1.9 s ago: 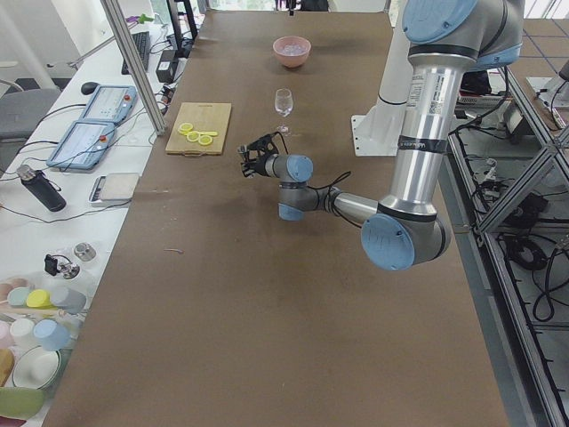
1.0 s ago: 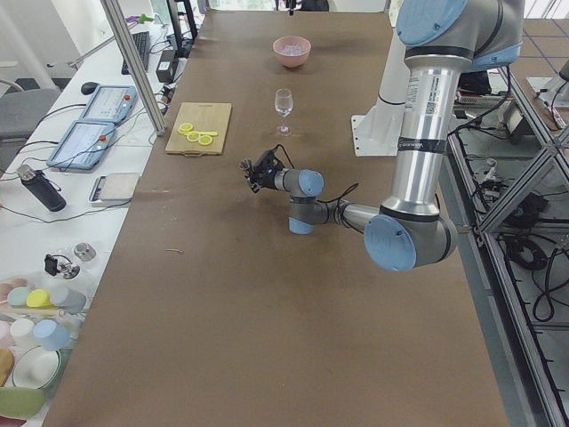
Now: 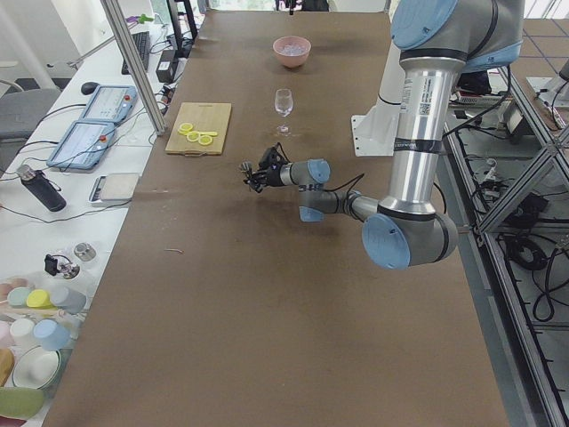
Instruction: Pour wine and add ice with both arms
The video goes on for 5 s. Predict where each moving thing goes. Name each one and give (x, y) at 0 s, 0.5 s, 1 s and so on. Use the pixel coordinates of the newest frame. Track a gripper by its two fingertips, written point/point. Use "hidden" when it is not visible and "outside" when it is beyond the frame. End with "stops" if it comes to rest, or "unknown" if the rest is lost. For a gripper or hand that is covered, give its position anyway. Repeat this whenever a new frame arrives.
steel jigger: (247, 174) (248, 180) (249, 185) (249, 192) (248, 200) (249, 203) (249, 206) (251, 208) stops
robot's left gripper: (245, 181)/(247, 178) (246, 189)/(248, 186) (247, 191)/(248, 187) (246, 197)/(248, 193) (245, 206)/(247, 201) (246, 210)/(248, 206) (247, 213)/(249, 208) (247, 214)/(250, 206) (247, 217)/(253, 203) (250, 224)/(258, 205) (259, 230)/(267, 210)

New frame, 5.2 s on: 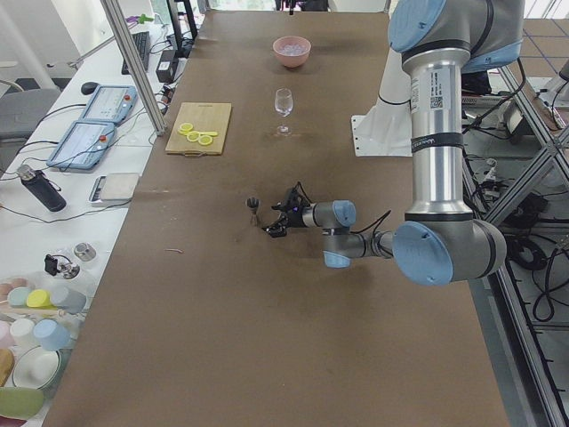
robot's left gripper: (262, 228)/(271, 209) (275, 222)/(287, 204) (266, 228)/(280, 208) (228, 238)/(246, 218) (203, 269)/(226, 248) (238, 318)/(255, 289) (255, 327)/(262, 294) stops
robot's right gripper: (292, 16)/(288, 10) (292, 16)/(288, 10) (292, 16)/(288, 10) (292, 16)/(288, 10) (292, 16)/(288, 10) (292, 16)/(288, 10) (292, 16)/(288, 10) (290, 14)/(286, 7) (288, 12)/(285, 5) (287, 22)/(288, 16) (287, 35)/(289, 28)

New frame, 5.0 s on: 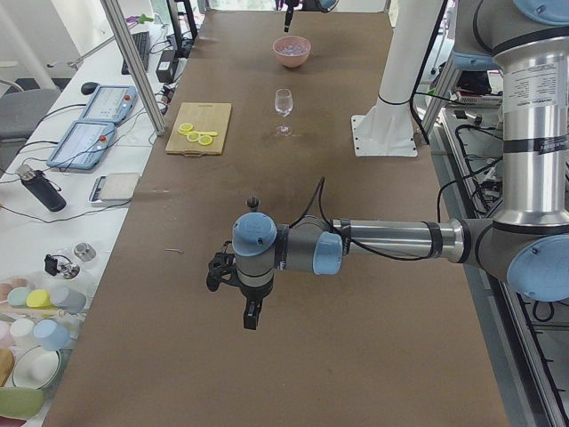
clear ice cube: (289, 51) (289, 51) (289, 51) (289, 51) (290, 51) (290, 51) (288, 49) (283, 47) (272, 53) (268, 63) (272, 71)
robot's right gripper: (287, 34)/(289, 27) (287, 45)/(289, 37) (286, 50)/(288, 44) (287, 52)/(289, 47) (289, 52)/(290, 47) (291, 50)/(292, 48) (291, 50)/(291, 47) (285, 46)/(285, 44) (272, 50)/(272, 49) (266, 61)/(266, 59) (272, 72)/(273, 70)

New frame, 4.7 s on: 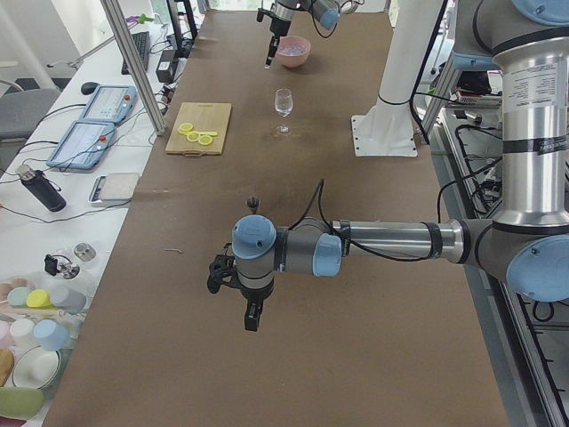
clear ice cube: (267, 67) (275, 74) (282, 81) (283, 85) (283, 88) (284, 90) (284, 91) (284, 99) (284, 109) stops
robot's left gripper: (255, 325)/(262, 293) (255, 325)/(262, 293) (255, 325)/(262, 293) (258, 327)/(265, 295) (259, 328)/(266, 296) (258, 328)/(265, 295) (259, 328)/(266, 296) (259, 328)/(266, 296) (260, 328)/(267, 296) (261, 326)/(268, 294) (268, 319)/(274, 287)
robot's right gripper: (267, 65)/(267, 63) (276, 76)/(276, 74) (283, 81)/(284, 78) (286, 84)/(287, 81) (284, 88)/(284, 85) (283, 89)/(284, 86) (283, 89)/(284, 84) (284, 89)/(285, 78) (283, 83)/(285, 73) (270, 65)/(271, 55) (265, 43)/(265, 33)

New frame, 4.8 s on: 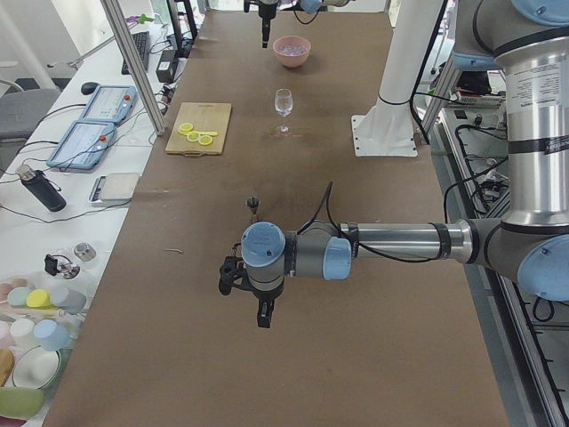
robot's right gripper: (265, 49)/(265, 39) (273, 33)/(270, 22) (287, 18)/(283, 8) (296, 20)/(292, 12) (300, 17)/(297, 8) stops

